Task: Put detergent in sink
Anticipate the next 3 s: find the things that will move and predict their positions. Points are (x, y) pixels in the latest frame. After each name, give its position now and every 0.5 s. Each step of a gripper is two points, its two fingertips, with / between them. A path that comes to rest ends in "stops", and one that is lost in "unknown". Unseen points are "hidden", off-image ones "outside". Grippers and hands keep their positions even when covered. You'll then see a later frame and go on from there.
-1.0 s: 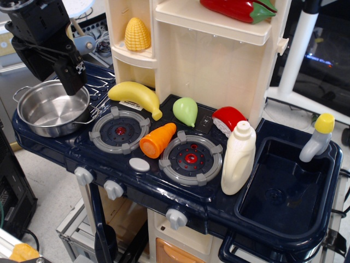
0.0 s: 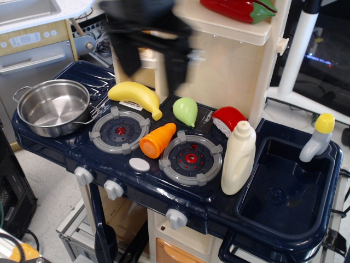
cream detergent bottle: (238, 159) (238, 159) (238, 159) (241, 160) (243, 161) (287, 166) (300, 172)
black robot gripper: (130, 76)/(173, 94) (201, 93)/(248, 115) (238, 115)/(284, 136) (234, 133)/(275, 153) (236, 145)/(264, 158) (278, 147)/(314, 158) (290, 157)/(326, 167)

